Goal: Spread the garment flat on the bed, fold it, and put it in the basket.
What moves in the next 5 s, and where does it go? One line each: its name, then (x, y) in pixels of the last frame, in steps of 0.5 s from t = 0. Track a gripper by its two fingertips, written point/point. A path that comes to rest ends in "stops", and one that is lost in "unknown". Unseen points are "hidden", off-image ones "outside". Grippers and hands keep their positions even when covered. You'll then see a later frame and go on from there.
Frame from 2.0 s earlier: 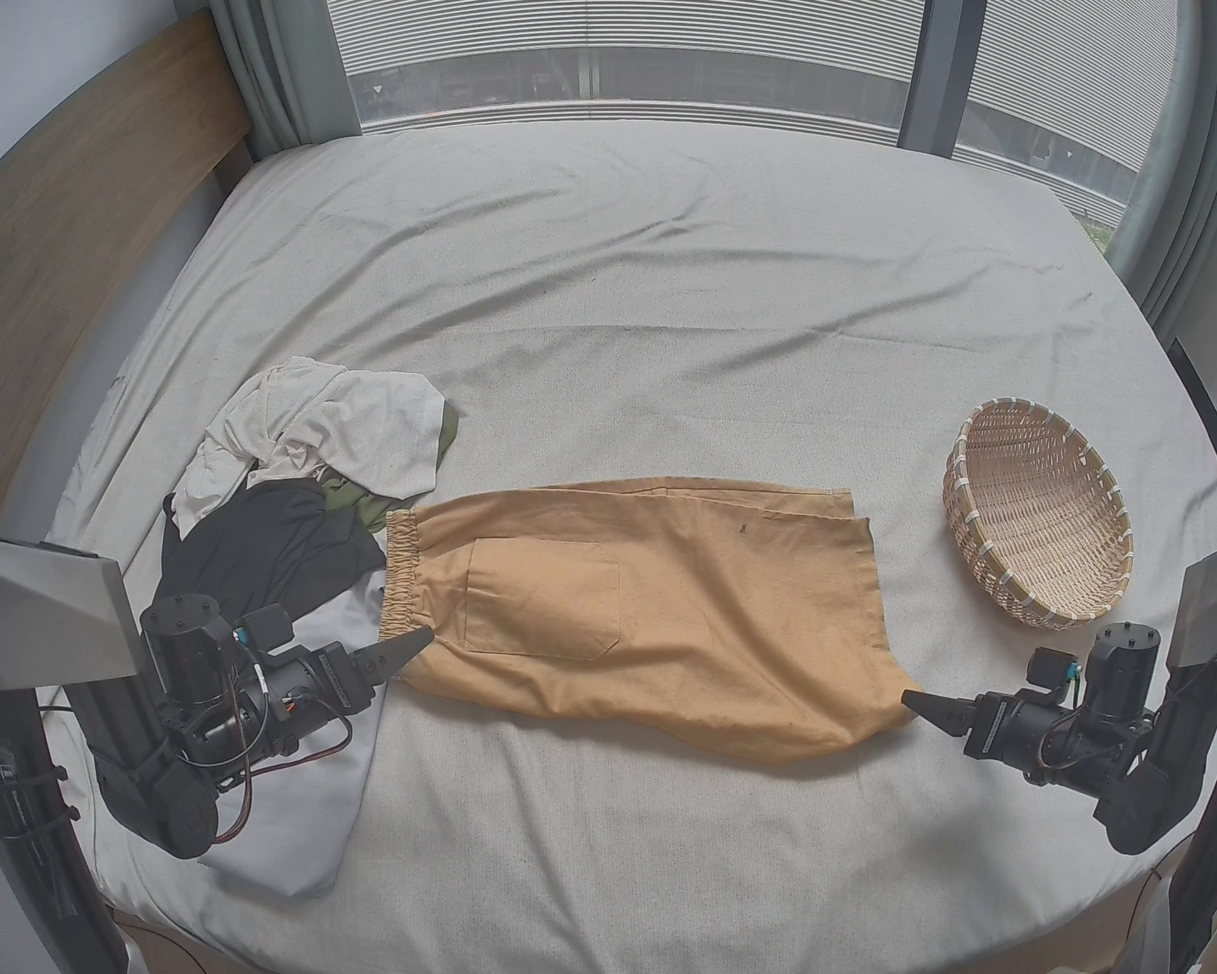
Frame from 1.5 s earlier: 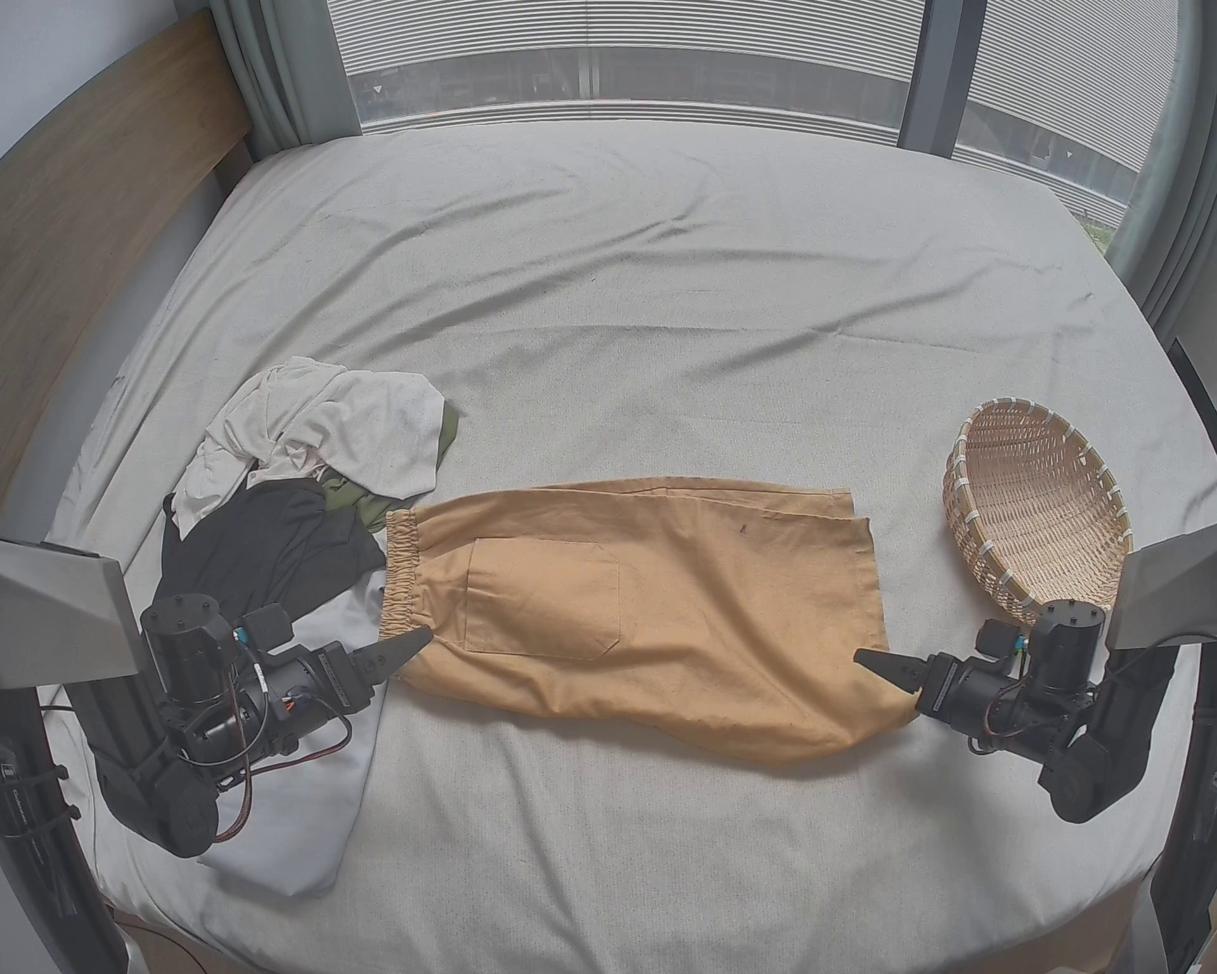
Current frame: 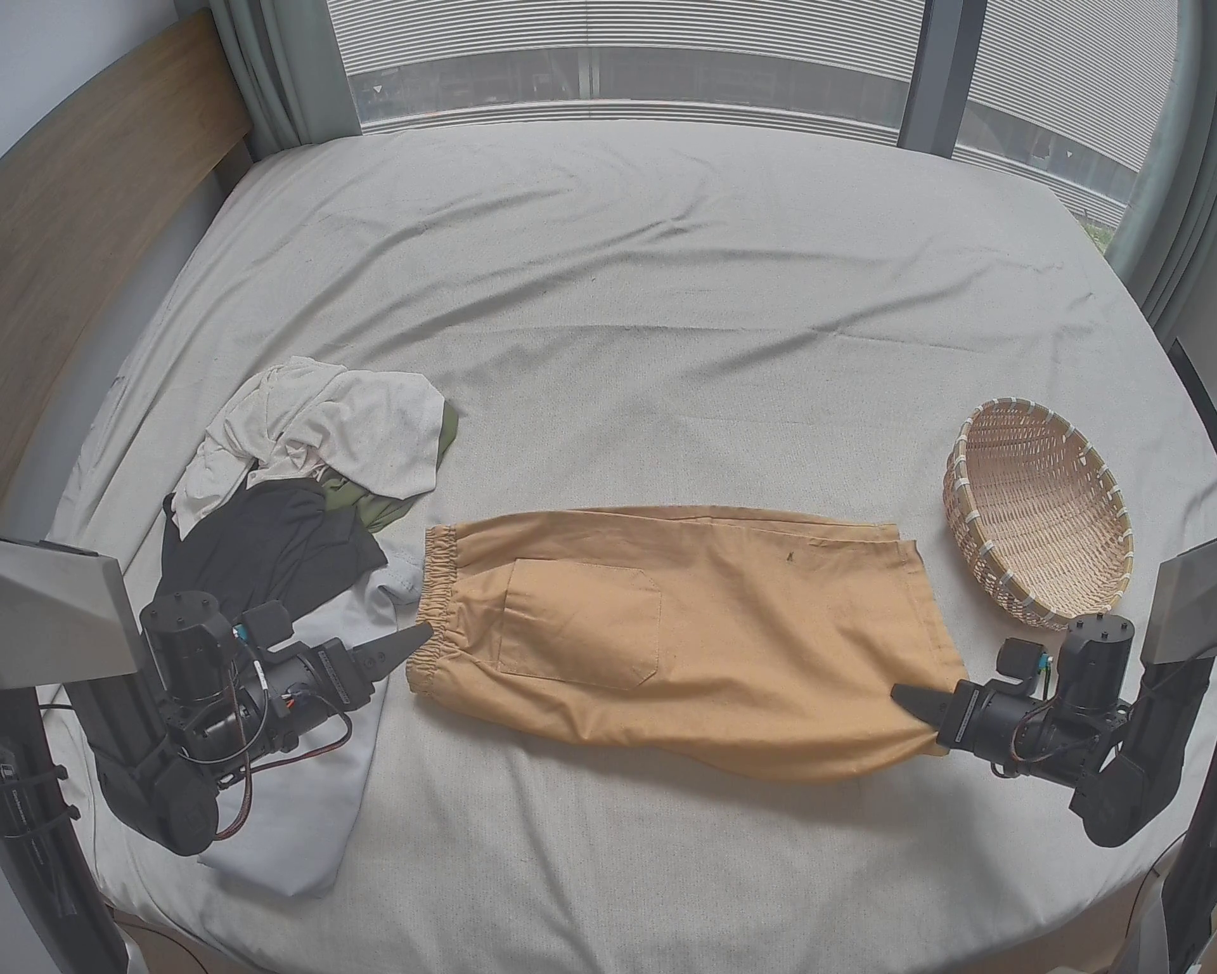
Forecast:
tan shorts: (690, 637) (695, 643) (700, 649) (700, 649) (700, 649) (688, 668) (633, 681) (626, 681) (647, 678) (678, 674) (704, 677)
robot's left gripper: (373, 646)/(428, 629) (388, 666)/(443, 650) (406, 675)/(463, 660) (436, 671)/(494, 655) (459, 646)/(469, 642) (444, 692)/(451, 689) (368, 677)/(375, 674) (372, 657)/(379, 655) (442, 631)/(449, 630) (551, 621)/(560, 622) (655, 638)/(664, 640)
robot's right gripper: (900, 689)/(905, 690) (902, 690)/(921, 693) (929, 664)/(977, 665) (925, 618)/(970, 612) (923, 621)/(968, 613) (897, 651)/(943, 638) (867, 618)/(911, 601) (859, 629)/(904, 614) (859, 631)/(905, 617) (862, 625)/(907, 612) (872, 606)/(916, 595)

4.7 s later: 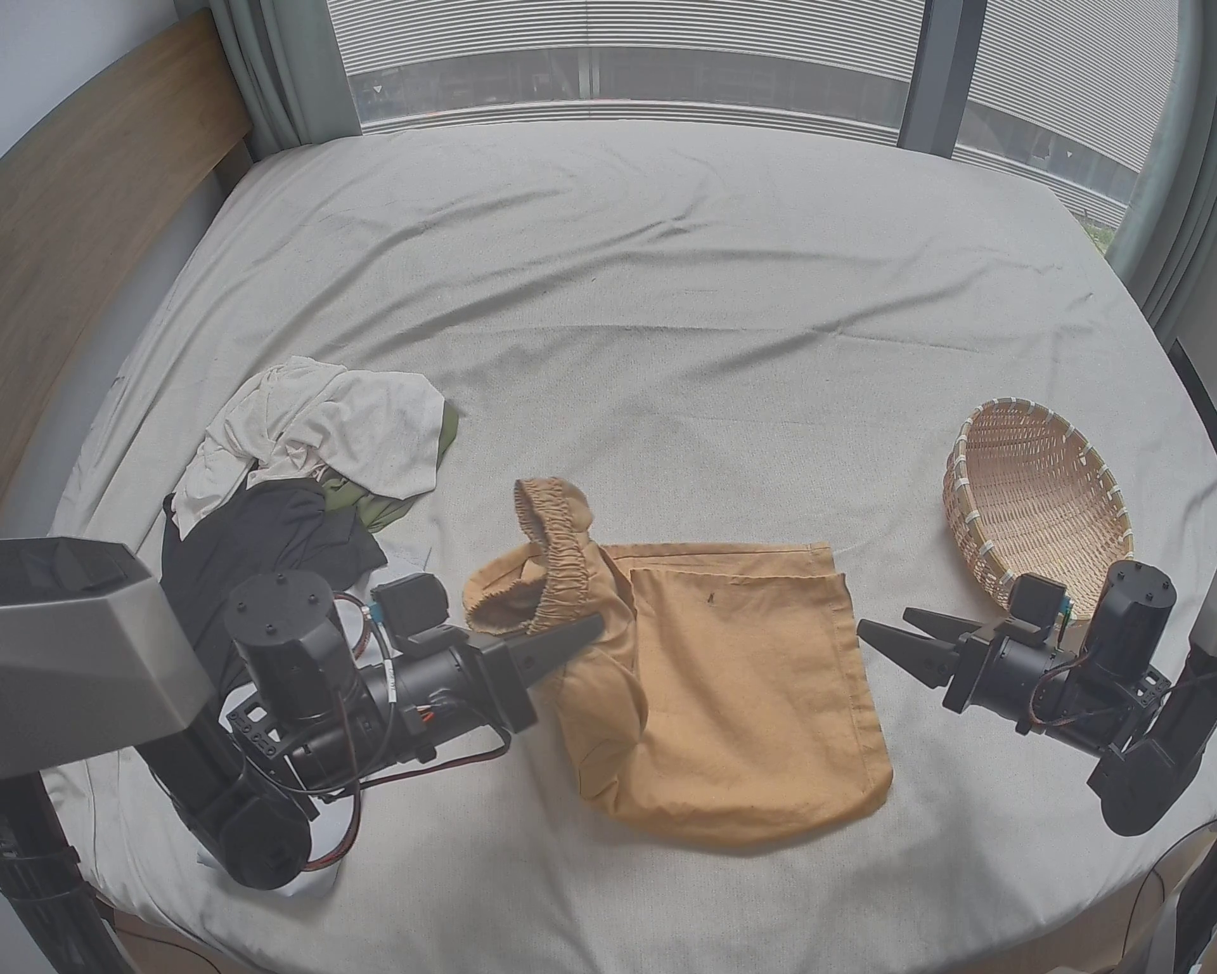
tan shorts: (692, 673) (712, 679) (732, 685) (743, 689) stops
robot's left gripper: (597, 620)/(606, 621) (685, 647)/(695, 649) (753, 677)/(763, 680) (772, 677)/(782, 680) (750, 663)/(834, 680) (738, 615)/(828, 631) (554, 546)/(630, 542) (511, 554)/(582, 550) stops
robot's right gripper: (866, 619)/(911, 606) (873, 603)/(917, 592) (873, 602)/(917, 590) (874, 599)/(918, 587) (875, 598)/(919, 586) (853, 627)/(898, 610) (778, 700)/(830, 659) (734, 722)/(787, 668) (704, 722)/(758, 666) (732, 712)/(742, 703) (786, 658)/(788, 656)

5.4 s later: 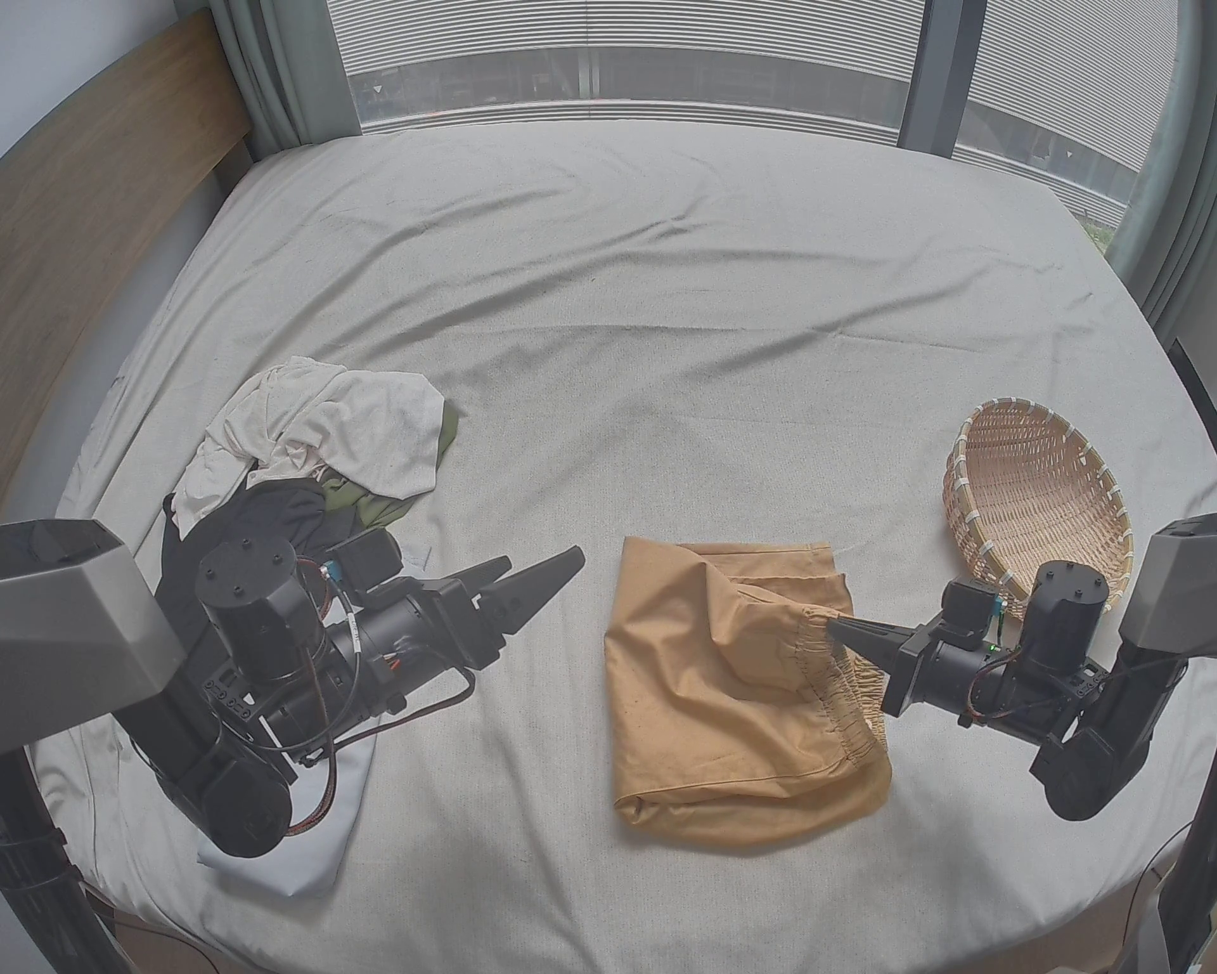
tan shorts: (743, 692) (748, 690) (749, 689) (749, 689) (749, 689) (749, 689) (747, 689) (739, 681) (730, 673) (728, 666) (732, 657)
robot's left gripper: (506, 560)/(576, 556) (507, 562)/(577, 557) (506, 560)/(576, 555) (504, 555)/(574, 549) (502, 551)/(572, 545) (499, 546)/(569, 540) (491, 536)/(559, 528) (489, 534)/(557, 526) (481, 523)/(549, 514) (442, 522)/(504, 512) (436, 526)/(507, 535)
robot's right gripper: (837, 615)/(840, 614) (895, 589)/(898, 588) (877, 603)/(927, 593) (883, 692)/(941, 675) (872, 735)/(929, 725) (837, 748)/(894, 742) (793, 745)/(850, 740) (803, 739)/(812, 739) (778, 699)/(788, 697) (800, 643)/(808, 640) (796, 649)/(803, 642)

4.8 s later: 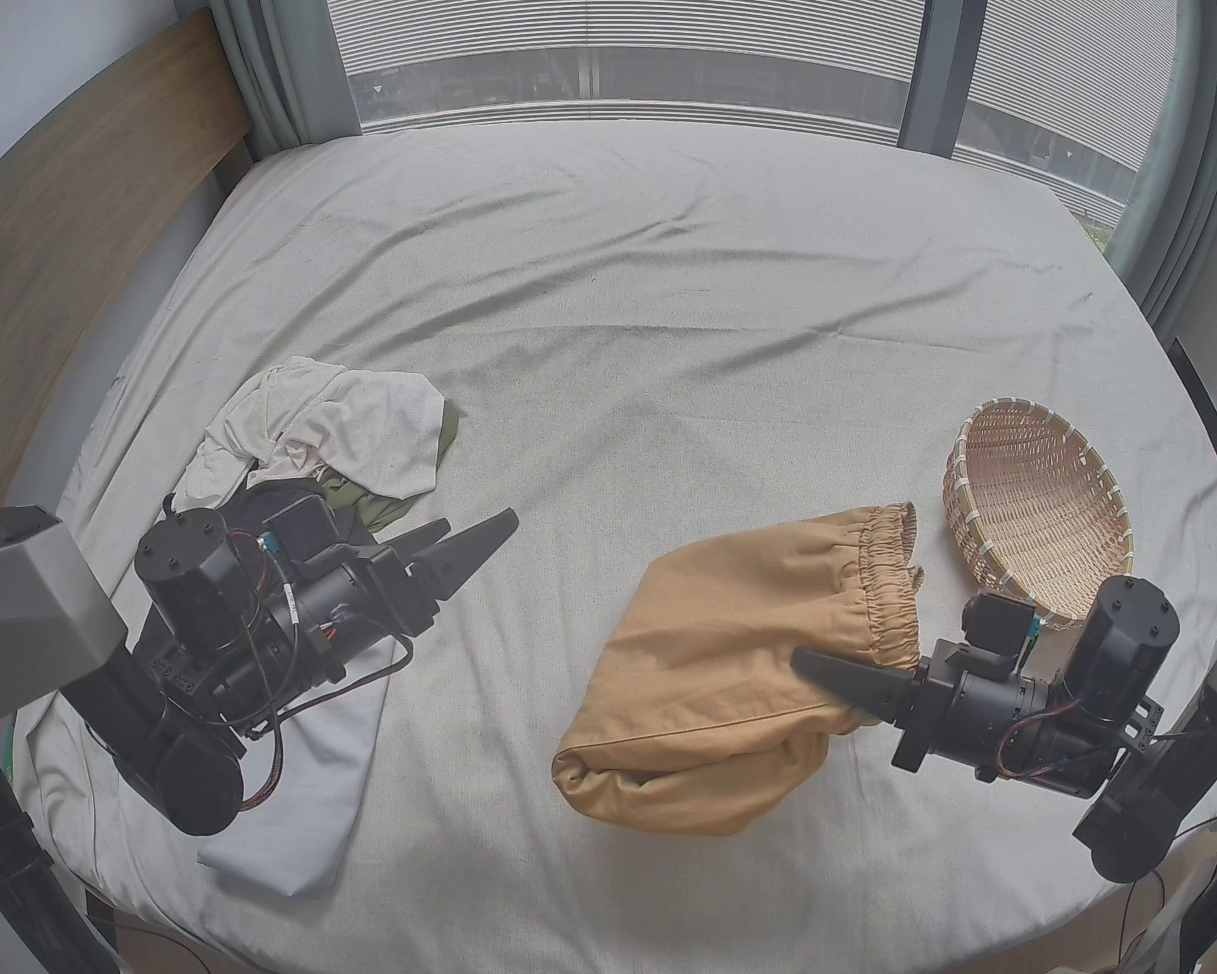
tan shorts: (732, 664) (732, 648) (730, 624) (761, 561) (864, 479) (991, 439) (1023, 447) (1045, 470) (1026, 538) stops
robot's left gripper: (444, 523)/(510, 520) (417, 530)/(495, 561) (407, 539)/(487, 597) (407, 541)/(487, 598) (408, 542)/(488, 599) (410, 543)/(490, 601) (411, 544)/(491, 603) (412, 546)/(492, 605) (413, 547)/(493, 606) (404, 528)/(486, 592) (301, 586)/(386, 683)
robot's right gripper: (798, 649)/(806, 644) (801, 630)/(808, 621) (809, 595)/(816, 586) (846, 518)/(850, 511) (972, 412)/(978, 409) (1056, 409)/(1066, 406) (1088, 429)/(1098, 426) (1066, 449)/(1121, 435) (1024, 463)/(1078, 434) (930, 622)/(981, 535) (1028, 754)/(1069, 636)

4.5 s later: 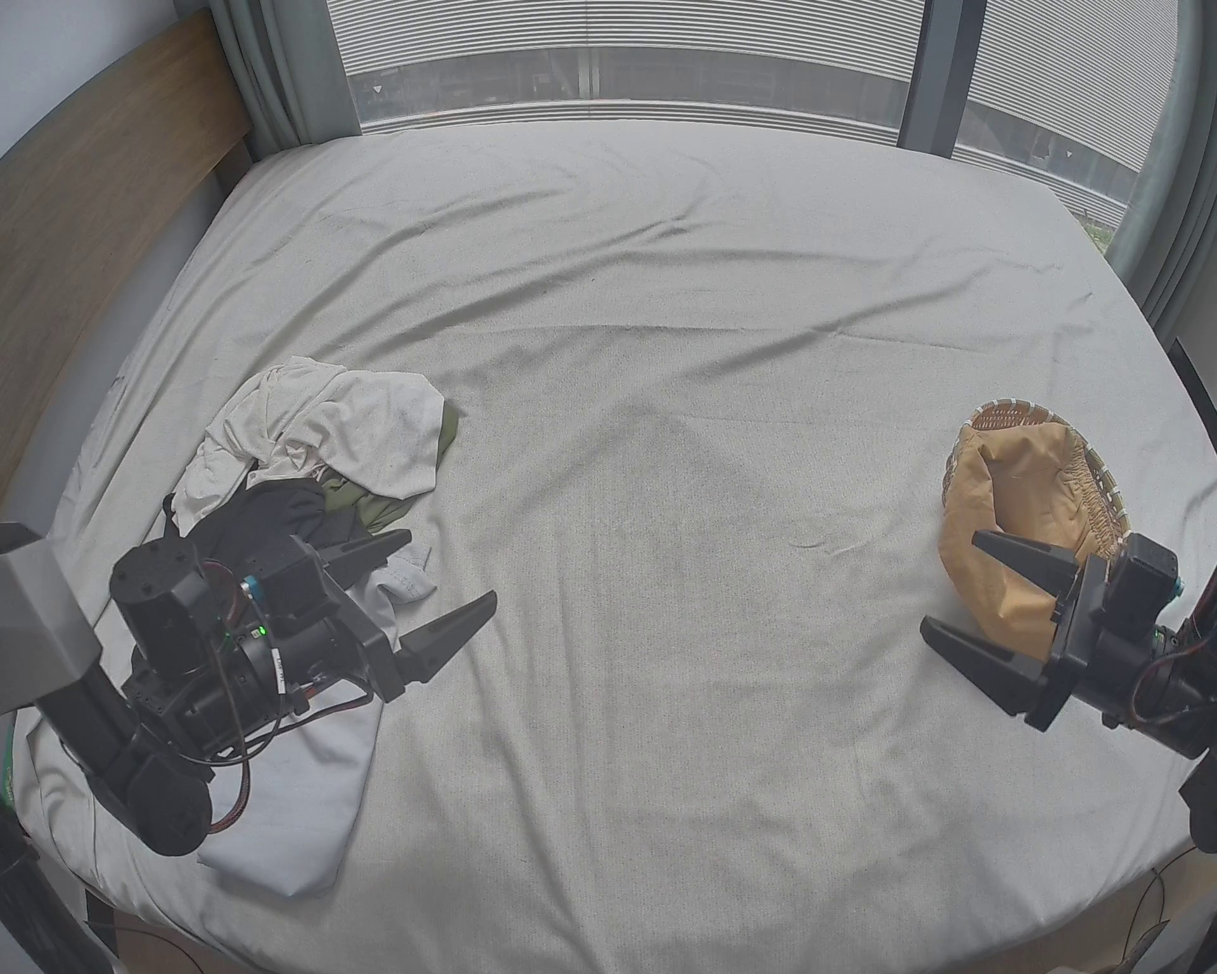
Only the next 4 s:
robot's left gripper: (404, 528)/(486, 592) (301, 586)/(386, 683) (208, 777)/(284, 883) (133, 840)/(213, 939) (78, 814)/(160, 885) (57, 815)/(145, 866) stops
robot's right gripper: (930, 622)/(981, 535) (1028, 754)/(1069, 636) (1106, 836)/(1153, 724) (1122, 849)/(1183, 770) (1150, 810)/(1212, 767) stops

